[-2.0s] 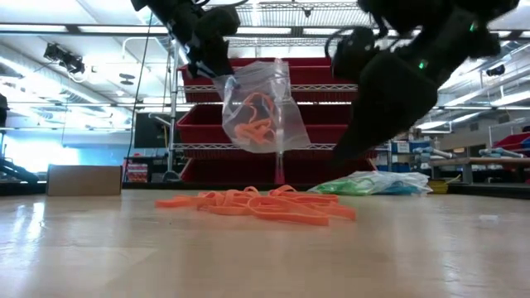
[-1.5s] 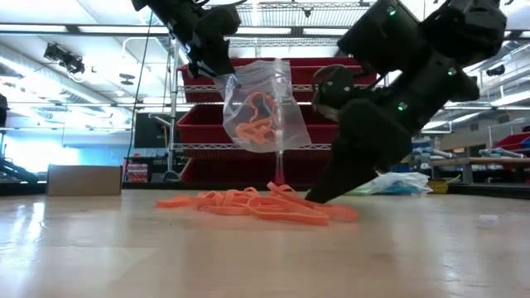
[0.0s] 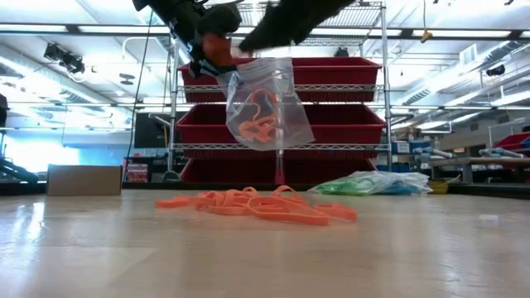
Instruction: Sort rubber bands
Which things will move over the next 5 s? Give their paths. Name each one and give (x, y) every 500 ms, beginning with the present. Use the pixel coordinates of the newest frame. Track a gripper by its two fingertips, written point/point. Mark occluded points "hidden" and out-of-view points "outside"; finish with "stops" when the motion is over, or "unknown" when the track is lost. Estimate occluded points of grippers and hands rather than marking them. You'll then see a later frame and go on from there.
clear plastic zip bag: (267, 104) (263, 108) (254, 112) (259, 110) (261, 109) (264, 107) (269, 103) (271, 101) (272, 100) (276, 96) (253, 112)
orange rubber band: (219, 50) (234, 68) (260, 98) (256, 109) (254, 129) (257, 130) (262, 126) (264, 125) (266, 124) (270, 120) (245, 133)
robot's left gripper: (242, 87)/(242, 86) (241, 87)/(242, 87) (242, 87)/(242, 86) (242, 87)/(242, 86) (241, 88)/(242, 87) (241, 88)/(242, 87) (245, 84)/(246, 83) (247, 82)/(248, 82) (247, 83)/(247, 82) (256, 71)/(257, 70) (209, 106)/(209, 105)
robot's right gripper: (241, 47)/(241, 47) (251, 71)/(251, 71) (279, 94)/(279, 94) (267, 81)/(269, 79) (266, 37)/(271, 37) (331, 73)/(328, 78) (342, 157)/(338, 161) (317, 234)/(313, 230) (311, 213)/(311, 213) (313, 157)/(313, 157) (318, 153)/(317, 154)

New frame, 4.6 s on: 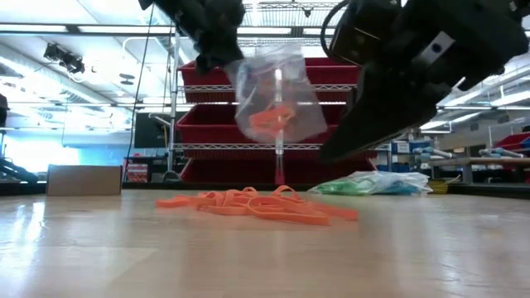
clear plastic zip bag: (277, 94) (247, 116) (218, 137) (218, 137) (219, 137) (225, 134) stops
orange rubber band: (271, 118) (239, 137) (207, 155) (207, 155) (208, 155) (215, 153) (217, 153) stops
orange rubber band: (332, 213) (332, 213) (332, 213) (330, 213) (328, 213) (324, 205) (284, 83) (244, 43) (234, 60) (232, 84) (230, 96)
robot's left gripper: (252, 75)/(252, 74) (206, 107)/(206, 106) (204, 107)/(205, 107) (205, 107)/(205, 107) (205, 107)/(205, 107) (210, 105)/(210, 104) stops
robot's right gripper: (319, 157)/(319, 157) (314, 149)/(314, 149) (281, 120)/(281, 120) (338, 168)/(333, 171) (328, 226)/(324, 225) (317, 219)/(317, 219) (285, 60)/(285, 60) (239, 5)/(239, 5) (232, 48)/(232, 48) (230, 70)/(230, 70) (230, 67)/(232, 73)

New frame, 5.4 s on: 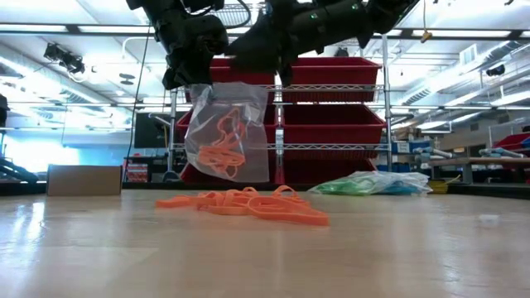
clear plastic zip bag: (228, 132) (226, 132) (219, 120) (198, 98) (186, 87) (205, 85) (206, 95) (178, 121) (176, 120) (183, 112) (183, 108)
orange rubber band: (220, 154) (218, 154) (212, 150) (189, 141) (179, 135) (199, 134) (200, 144) (175, 169) (184, 169) (192, 163) (197, 159)
orange rubber band: (232, 129) (231, 133) (228, 131) (215, 117) (208, 107) (231, 98) (231, 106) (199, 138) (193, 144) (201, 139) (204, 136)
robot's left gripper: (213, 104)/(213, 103) (212, 103)/(213, 102) (208, 90)/(208, 88) (182, 59)/(182, 57) (161, 42)/(161, 39) (176, 37)/(175, 34) (183, 45)/(182, 42) (171, 108)/(171, 107) (191, 97)/(191, 96) (194, 90)/(194, 89) (192, 87)/(193, 86)
robot's right gripper: (226, 53)/(230, 63) (222, 41)/(226, 52) (221, 38)/(224, 49) (221, 38)/(224, 48) (221, 38)/(224, 49) (221, 38)/(224, 49) (220, 35)/(223, 46) (217, 5)/(219, 17) outside/(219, 13) (231, 34)/(233, 48) (298, 121)/(299, 136)

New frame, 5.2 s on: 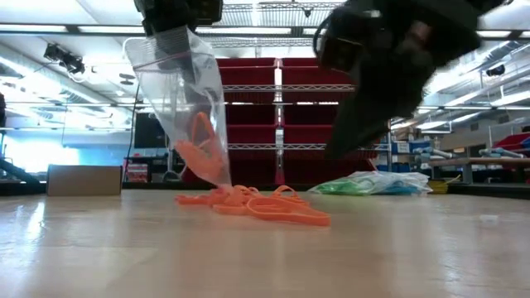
clear plastic zip bag: (182, 106) (210, 103) (210, 104) (214, 115) (219, 126) (223, 137) (232, 128) (247, 113) (262, 96) (256, 104) (250, 113)
orange rubber band: (199, 157) (219, 152) (219, 154) (219, 164) (219, 174) (219, 184) (217, 178) (229, 164) (245, 148) (241, 155) (236, 161)
orange rubber band: (205, 136) (230, 129) (231, 132) (235, 145) (239, 158) (243, 171) (253, 165) (269, 147) (287, 127) (280, 136) (273, 144)
orange rubber band: (244, 208) (238, 209) (250, 159) (231, 124) (213, 88) (194, 53) (221, 70) (233, 65) (243, 56) (238, 93) (232, 130)
robot's left gripper: (200, 78)/(200, 77) (207, 74)/(207, 73) (206, 75)/(206, 74) (215, 76)/(215, 74) (215, 108)/(216, 107) (210, 105)/(210, 103) (214, 94)/(214, 92) (226, 80)/(226, 78) (246, 52)/(246, 50) (242, 52)/(242, 49) (235, 65)/(235, 62)
robot's right gripper: (327, 144)/(323, 154) (271, 230)/(272, 229) (282, 146)/(282, 146) outside outside (220, 57)/(220, 57) (244, 81)/(244, 81) (252, 76)/(252, 76) (242, 62)/(242, 62) (257, 73)/(257, 72) (263, 50)/(266, 46)

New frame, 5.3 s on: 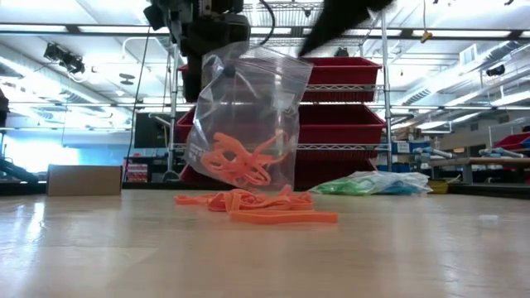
clear plastic zip bag: (247, 118) (233, 123) (233, 127) (233, 127) (233, 127) (234, 127) (234, 129) (235, 127) (235, 127) (244, 123) (246, 123)
orange rubber band: (234, 165) (222, 165) (224, 168) (223, 168) (224, 168) (224, 168) (224, 168) (225, 167) (224, 168) (236, 164) (239, 163)
orange rubber band: (269, 150) (253, 151) (255, 157) (254, 158) (256, 157) (256, 157) (256, 157) (258, 156) (257, 158) (265, 153) (266, 153)
orange rubber band: (283, 217) (283, 217) (272, 217) (261, 214) (239, 50) (224, 31) (245, 70) (245, 79) (237, 149) (244, 159) (245, 158)
robot's left gripper: (231, 75)/(232, 72) (222, 83)/(222, 81) (222, 91)/(223, 89) (222, 91)/(222, 89) (222, 91)/(223, 89) (223, 91)/(224, 89) (223, 89)/(224, 88) (224, 89)/(224, 87) (223, 89)/(223, 87) (228, 87)/(229, 85) (241, 80)/(241, 78)
robot's right gripper: (298, 56)/(300, 54) (339, 160)/(329, 159) (319, 233)/(308, 222) (301, 234)/(300, 234) (275, 87)/(275, 87) (236, 30)/(236, 30) (262, 75)/(262, 75) (262, 79)/(263, 79) (278, 66)/(282, 64) (314, 127)/(312, 127) (296, 158)/(297, 156)

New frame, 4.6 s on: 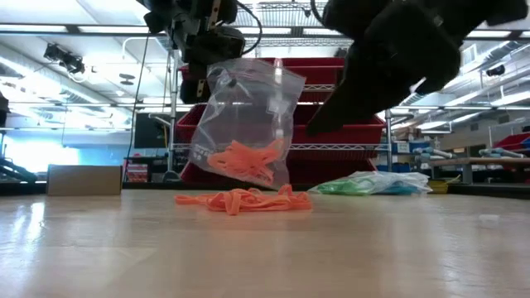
orange rubber band: (285, 196) (283, 196) (282, 196) (297, 112) (291, 47) (272, 40) (253, 63) (259, 79) (257, 100) (252, 123) (248, 141)
orange rubber band: (291, 202) (291, 202) (291, 202) (300, 156) (312, 178) (317, 205) stops
robot's right gripper: (305, 131)/(305, 131) (294, 177)/(295, 174) (280, 203)/(282, 201) (282, 122)/(282, 122) (281, 29)/(281, 29) (254, 27)/(254, 27) (248, 71)/(248, 71) (262, 75)/(262, 75) (253, 64)/(256, 61) (276, 49)/(285, 45) (322, 172)/(327, 172)

